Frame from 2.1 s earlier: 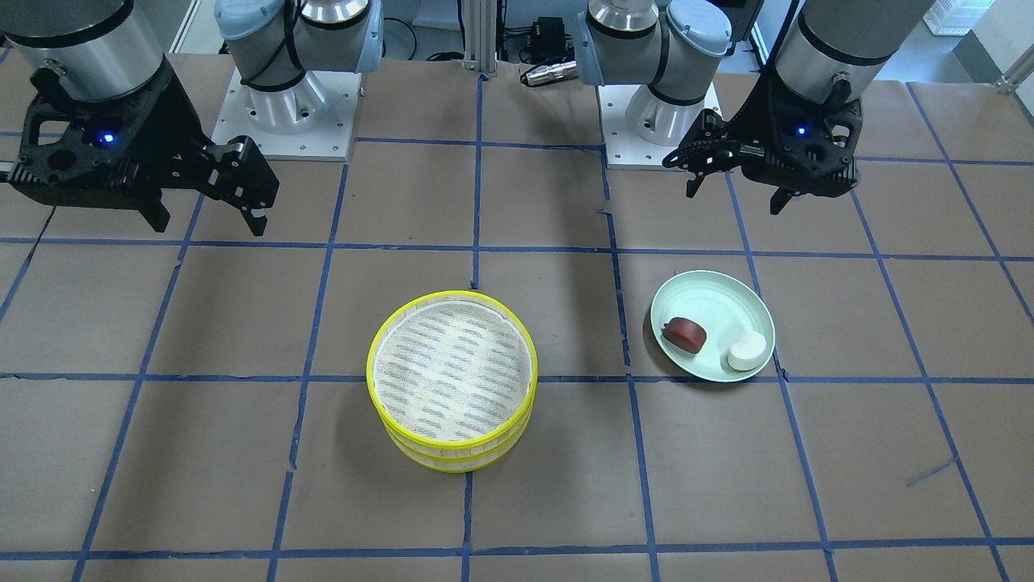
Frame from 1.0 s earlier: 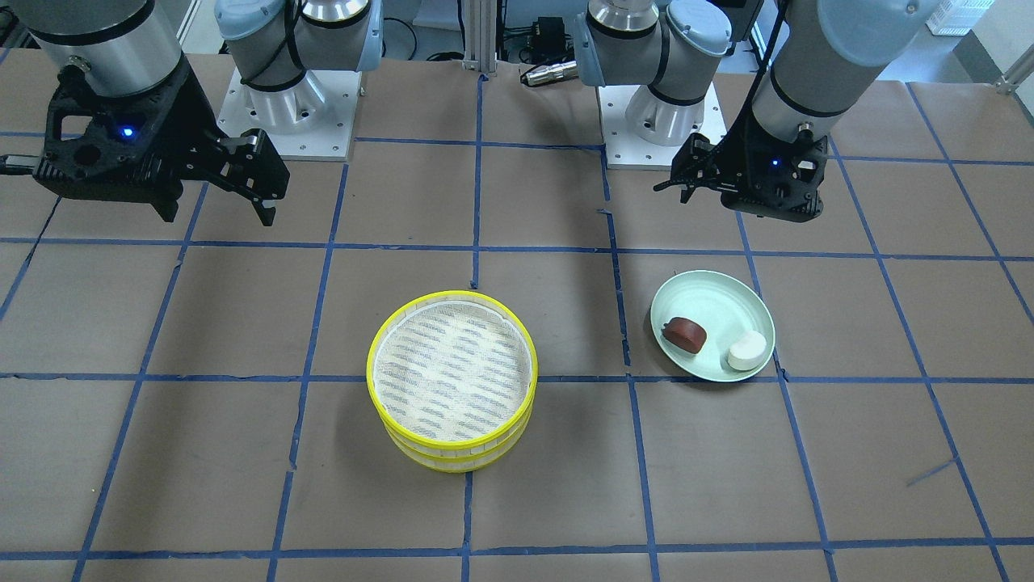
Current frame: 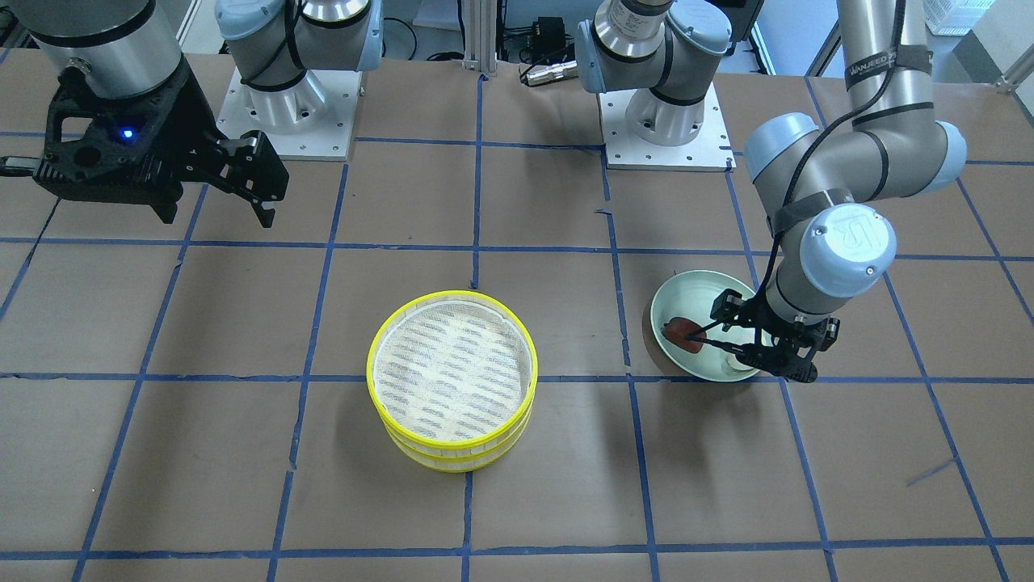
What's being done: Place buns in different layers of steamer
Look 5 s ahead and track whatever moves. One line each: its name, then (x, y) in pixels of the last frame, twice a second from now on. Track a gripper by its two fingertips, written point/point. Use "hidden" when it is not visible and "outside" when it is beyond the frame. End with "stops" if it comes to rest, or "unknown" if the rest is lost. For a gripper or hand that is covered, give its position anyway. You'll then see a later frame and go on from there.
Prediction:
yellow-rimmed steamer layer: (452, 372) (452, 372) (453, 372) (454, 372) (456, 372) (457, 372) (459, 372) (464, 372) (443, 363) (357, 350) (285, 347)
white bun: (746, 351) hidden hidden hidden hidden (666, 364) (653, 367) (650, 367) (649, 367) (616, 377) (573, 391)
robot's left gripper: (787, 340)/(727, 323) (778, 359)/(721, 341) (771, 344)/(740, 335) (760, 344)/(755, 343) (728, 339)/(723, 338) (667, 345)/(663, 345) (654, 348)/(650, 347) (652, 348)/(648, 348) (650, 347)/(646, 347) (625, 353)/(621, 353) (525, 384)/(519, 384)
robot's right gripper: (266, 223)/(176, 219) (279, 248)/(191, 243) (360, 322)/(281, 320) (415, 361)/(343, 363) (422, 382)/(353, 386) (421, 387)/(354, 394) (417, 387)/(351, 393) (403, 390)/(370, 392) (374, 373)/(367, 373) (260, 336)/(253, 336) (155, 345)/(147, 346)

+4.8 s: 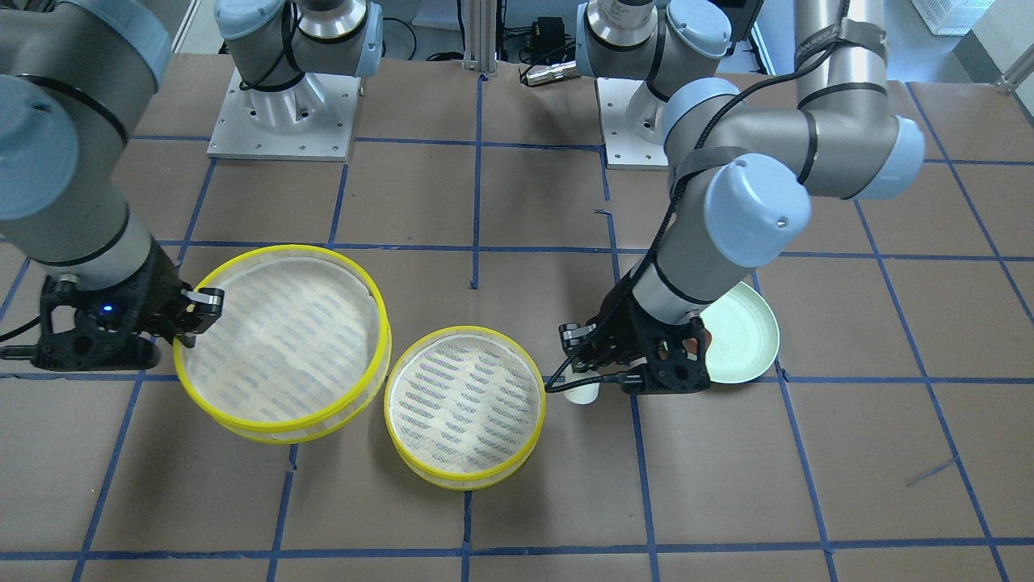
yellow-rimmed steamer layer: (283, 343) (288, 352) (293, 362) (299, 372) (362, 385) (421, 395) (468, 399) (463, 396) (457, 393) stops
white bun: (582, 388) (561, 394) (541, 401) (520, 407) (521, 404) (522, 403) hidden hidden hidden hidden hidden
brown bun: hidden hidden hidden (690, 336) hidden hidden (690, 336) (693, 345) (692, 354) (636, 348) (572, 350)
robot's left gripper: (569, 373)/(565, 373) (490, 395)/(481, 396) (505, 387)/(448, 392) (595, 396)/(531, 390) (691, 349)/(631, 343) (709, 326)/(652, 320) (715, 324)/(664, 320) (696, 330)/(679, 329) (698, 341)/(689, 340) (655, 325)/(649, 324) (574, 343)/(568, 343)
robot's right gripper: (179, 341)/(171, 341) (152, 349)/(144, 349) (158, 349)/(150, 349) (222, 361)/(214, 361) (295, 373)/(289, 372) (372, 384)/(365, 383) (387, 382)/(381, 381) (378, 378)/(371, 377) (378, 375)/(372, 374) (378, 370)/(370, 369) (378, 358)/(318, 350)

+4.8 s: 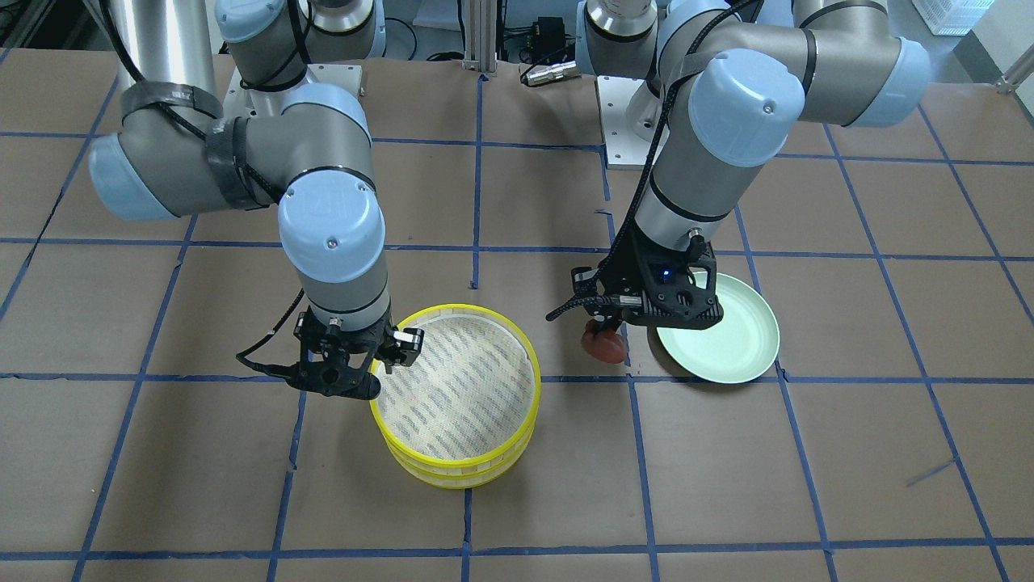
brown bun: (604, 344) (530, 359) (455, 373) (400, 382) (400, 377) stops
robot's left gripper: (610, 328)/(603, 328) (522, 366)/(516, 366) (515, 369)/(470, 371) (594, 350)/(524, 337) (724, 278)/(655, 271) (743, 216)/(673, 211) (731, 212)/(662, 205) stops
robot's right gripper: (385, 366)/(349, 361) (329, 339)/(252, 329) (280, 275)/(195, 266) (290, 265)/(207, 257) (279, 211)/(193, 209) (280, 199)/(194, 199) (282, 199)/(197, 199) stops

